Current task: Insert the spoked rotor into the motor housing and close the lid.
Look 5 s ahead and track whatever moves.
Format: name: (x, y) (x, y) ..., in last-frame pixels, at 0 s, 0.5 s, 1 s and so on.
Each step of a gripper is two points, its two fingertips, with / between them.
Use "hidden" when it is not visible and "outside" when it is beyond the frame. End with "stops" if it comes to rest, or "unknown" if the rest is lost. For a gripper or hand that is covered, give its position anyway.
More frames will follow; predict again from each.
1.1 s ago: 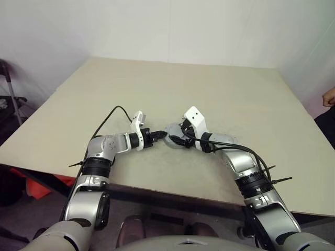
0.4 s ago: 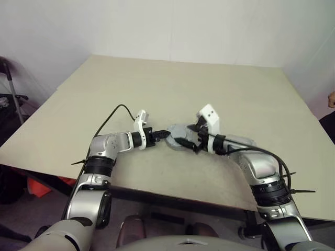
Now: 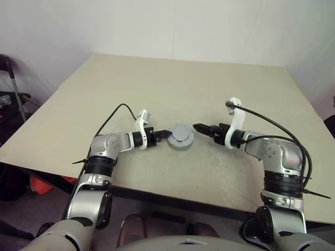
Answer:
gray lidded motor housing: (180, 137) (180, 136) (176, 136) (171, 135) (173, 127) (175, 115) (173, 103) (169, 104) (165, 105) (156, 104) (143, 104)
left gripper: (172, 133)/(170, 136) (171, 132)/(169, 136) (168, 131)/(166, 135) (164, 128)/(162, 132) (159, 121)/(157, 126) (154, 115)/(152, 119) (152, 108)/(149, 114) (156, 102)/(153, 112) (161, 97)/(158, 111) (154, 96)/(152, 109) (140, 96)/(140, 107)
right gripper: (193, 125)/(198, 130) (193, 135)/(196, 140) (178, 130)/(182, 141) (169, 127)/(174, 139) (171, 120)/(175, 131) (175, 109)/(177, 121) (174, 97)/(176, 109) (169, 98)/(172, 110) (165, 99)/(168, 111) (170, 97)/(174, 109) (180, 94)/(184, 107)

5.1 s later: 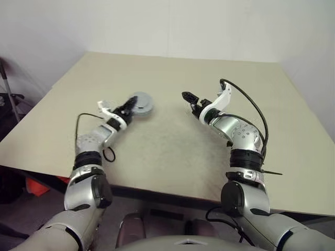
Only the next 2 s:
gray lidded motor housing: (140, 104) (126, 110) (124, 116) stops
left gripper: (137, 96)/(138, 107) (121, 99)/(122, 111) (117, 98)/(116, 109) (134, 92)/(121, 95) (164, 112)/(150, 102)
right gripper: (182, 93)/(186, 107) (182, 95)/(187, 108) (183, 99)/(190, 107) (196, 105)/(212, 102) (221, 111)/(239, 105)

